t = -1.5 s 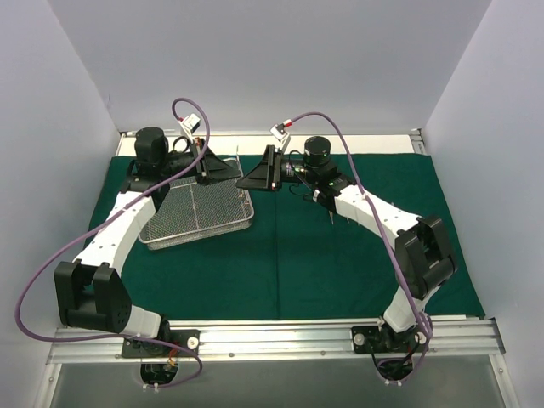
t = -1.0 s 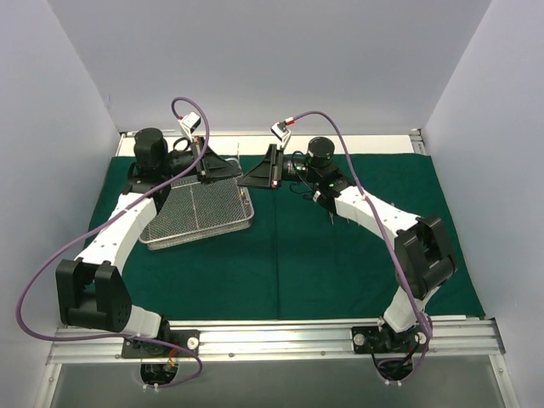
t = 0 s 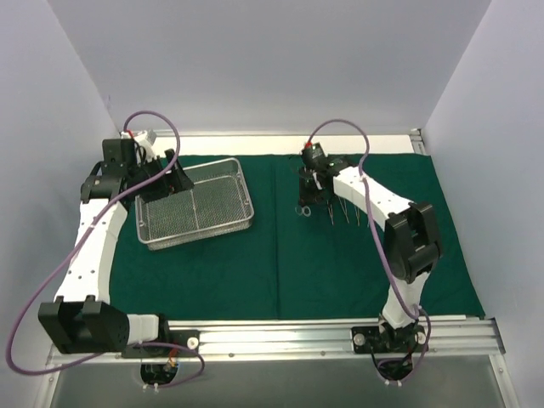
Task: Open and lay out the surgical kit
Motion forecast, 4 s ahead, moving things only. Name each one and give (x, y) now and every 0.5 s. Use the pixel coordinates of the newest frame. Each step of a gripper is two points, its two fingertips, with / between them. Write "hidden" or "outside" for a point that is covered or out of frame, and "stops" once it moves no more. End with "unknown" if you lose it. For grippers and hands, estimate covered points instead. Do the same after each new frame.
steel surgical scissors: (304, 198) (312, 210) stops
left gripper: (193, 186)/(173, 192) (191, 191)/(170, 196) (192, 193)/(171, 197) (193, 195)/(173, 198) (195, 197)/(174, 201) (198, 203)/(177, 207) (205, 209)/(185, 215) (219, 212)/(206, 226) (212, 235)/(197, 257)
right gripper: (302, 204)/(306, 203) (309, 213)/(314, 213) (308, 212)/(314, 212) (305, 211)/(318, 211) (299, 197)/(316, 197) (307, 187)/(326, 188) (323, 187)/(343, 190) (329, 218)/(347, 226) (328, 240)/(345, 266)

